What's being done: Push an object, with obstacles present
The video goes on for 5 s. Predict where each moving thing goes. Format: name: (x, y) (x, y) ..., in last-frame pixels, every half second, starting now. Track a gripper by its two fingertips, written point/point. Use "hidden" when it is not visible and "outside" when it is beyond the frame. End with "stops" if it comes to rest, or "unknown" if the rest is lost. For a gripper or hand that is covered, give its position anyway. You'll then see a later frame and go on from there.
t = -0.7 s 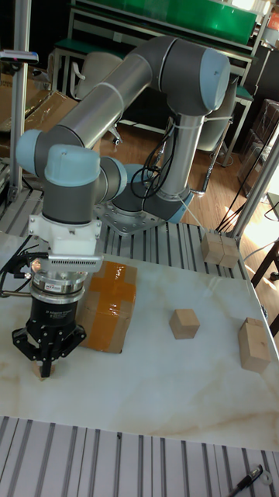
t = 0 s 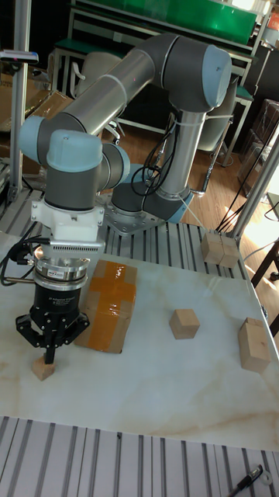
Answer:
small wooden cube: (44, 367) (44, 367) (44, 367) (41, 361) (39, 355) (37, 345) (35, 335) (35, 335) (35, 335) (35, 335) (35, 331)
black two-finger gripper: (47, 362)/(51, 362) (49, 373)/(54, 373) (52, 384)/(56, 384) (47, 375)/(51, 375) (42, 366)/(46, 366) (37, 356)/(41, 356) (34, 347)/(38, 347) (35, 356)/(39, 356) (36, 357)/(40, 357) (36, 356)/(40, 356) (35, 351)/(39, 351)

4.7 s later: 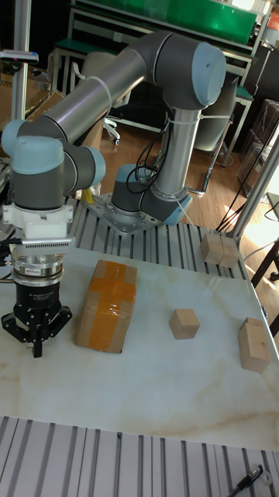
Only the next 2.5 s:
small wooden cube: (35, 335) (34, 329) (34, 323) (34, 317) stops
black two-finger gripper: (36, 356)/(40, 356) (35, 347)/(39, 347) (34, 339)/(38, 339) (34, 330)/(37, 330) (37, 322)/(41, 322) (40, 316)/(44, 316)

